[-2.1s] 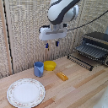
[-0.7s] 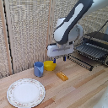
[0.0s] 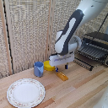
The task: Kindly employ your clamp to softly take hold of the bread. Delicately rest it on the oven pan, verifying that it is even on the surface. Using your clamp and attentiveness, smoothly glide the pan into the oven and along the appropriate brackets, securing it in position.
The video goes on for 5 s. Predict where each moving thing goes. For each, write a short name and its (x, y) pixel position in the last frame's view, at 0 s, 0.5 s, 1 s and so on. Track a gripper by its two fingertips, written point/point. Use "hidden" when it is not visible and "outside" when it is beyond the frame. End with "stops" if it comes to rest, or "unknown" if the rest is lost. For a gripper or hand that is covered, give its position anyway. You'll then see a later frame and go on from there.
orange bread loaf: (62, 76) (62, 76) (62, 76) (62, 72) (61, 68) (61, 63) (61, 53) (60, 47) (65, 42) (72, 39) (77, 38)
gripper: (67, 68)/(59, 70) (67, 72)/(59, 75) (66, 73)/(58, 76) (63, 75)/(58, 77) (62, 71)/(57, 73) (64, 60)/(58, 61) (65, 51)/(59, 52) (64, 46)/(58, 45) (71, 41)/(65, 40) (80, 38)/(74, 37) (85, 37)/(79, 36)

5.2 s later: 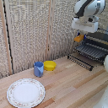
orange bread loaf: (79, 38) (81, 39) (84, 40) (87, 43) (90, 46) (90, 49) stops
gripper: (85, 38)/(79, 37) (86, 38)/(81, 36) (89, 40)/(85, 39) (95, 42)/(90, 41) (97, 45)/(92, 43) (97, 45)/(91, 43) (94, 42)/(86, 40) (90, 32)/(82, 31) (89, 25)/(80, 24) (91, 22)/(81, 23) (92, 20)/(82, 22)

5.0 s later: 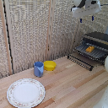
gripper: (92, 20)/(82, 22) (93, 19)/(82, 23) (89, 21)/(79, 26) (85, 26)/(77, 32) (84, 30)/(77, 37) (83, 35)/(78, 42) (79, 42)/(76, 49) (80, 46)/(77, 53) (84, 47)/(81, 55) (88, 50)/(84, 57) (87, 53)/(86, 56)

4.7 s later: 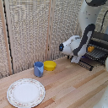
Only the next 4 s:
orange bread loaf: (90, 49) (90, 49) (91, 48) (91, 48) (91, 48) (92, 48) (94, 47) (97, 46) (97, 46)
gray ridged oven pan: (92, 50) (92, 50) (93, 49) (93, 49) (93, 49) (94, 49) (96, 48) (99, 47) (99, 47)
gripper: (87, 52)/(85, 56) (87, 53)/(86, 56) (87, 50)/(87, 52) (88, 49)/(87, 51) (89, 49)/(88, 51) (89, 50)/(88, 52) (93, 49)/(92, 51) (97, 48)/(96, 50) (95, 48)/(94, 51)

